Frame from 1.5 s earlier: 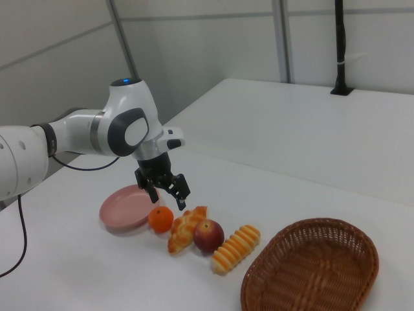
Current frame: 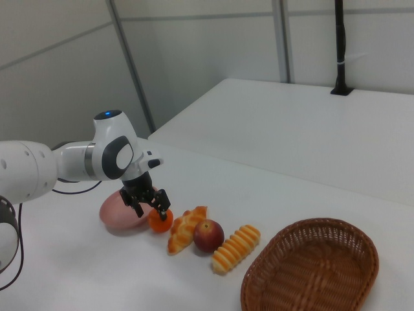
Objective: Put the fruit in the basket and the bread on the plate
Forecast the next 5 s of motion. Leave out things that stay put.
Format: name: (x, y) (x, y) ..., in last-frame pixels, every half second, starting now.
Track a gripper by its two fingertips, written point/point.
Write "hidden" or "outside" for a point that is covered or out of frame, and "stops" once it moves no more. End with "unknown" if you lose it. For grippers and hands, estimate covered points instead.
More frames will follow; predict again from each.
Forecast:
orange: (160, 219) (162, 219) (163, 219) (172, 204) (193, 190) (252, 239) (303, 282) (308, 286) (313, 290) stops
red apple: (208, 236) (208, 236) (208, 236) (208, 236) (208, 236) (208, 236) (208, 236) (208, 236) (208, 236) (205, 236) (200, 235)
gripper: (164, 219)/(142, 216) (167, 220)/(146, 217) (169, 224)/(150, 221) (171, 210)/(153, 207) (207, 191)/(188, 187) (308, 248)/(280, 239) (320, 292)/(289, 284) (317, 280)/(279, 271) (269, 243)/(238, 235) (246, 241)/(217, 234) (243, 254)/(215, 247)

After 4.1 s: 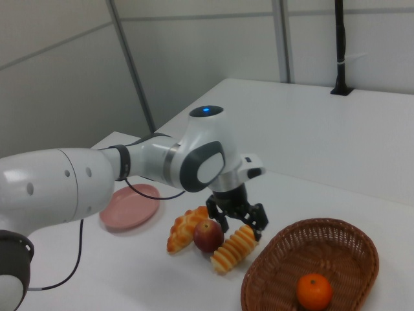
striped bread roll: (235, 249) (235, 249) (235, 249) (208, 230) (174, 205) (142, 190) (116, 193) (117, 200) (118, 204) stops
red apple: (208, 236) (203, 236) (198, 235) stops
gripper: (257, 238)/(227, 231) (246, 245)/(217, 238) (241, 255)/(217, 249) (236, 250)/(227, 248) (200, 205)/(196, 204) (131, 199)/(127, 198) (114, 198)/(109, 198) (117, 194)/(103, 196) (126, 184)/(103, 186) (161, 199)/(139, 198) (198, 220)/(173, 217)

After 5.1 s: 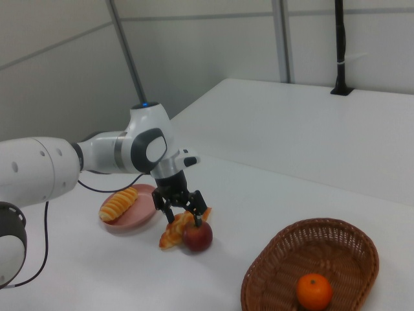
red apple: (197, 235) (203, 233) (210, 225) (218, 214) (230, 207) (266, 228) (302, 248) (310, 256) (309, 259) stops
gripper: (199, 226)/(174, 222) (211, 232)/(185, 227) (216, 237)/(190, 231) (216, 237)/(194, 233) (237, 210)/(215, 205) (300, 239)/(275, 228) (318, 259)/(292, 248) (313, 247)/(282, 234) (218, 202)/(193, 197) (196, 218)/(173, 213) (190, 226)/(168, 221)

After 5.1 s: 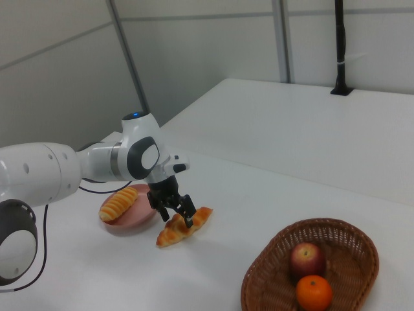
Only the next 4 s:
braided bread: (184, 227) (184, 226) (180, 225) (161, 218) (143, 212) (133, 209) (136, 210) stops
gripper: (190, 226)/(168, 221) (184, 232)/(167, 222) (182, 232)/(173, 226) (173, 208)/(169, 206) (144, 204)/(139, 203) (139, 210)/(125, 211) (144, 182)/(121, 177) (159, 187)/(137, 178) (165, 189)/(141, 179)

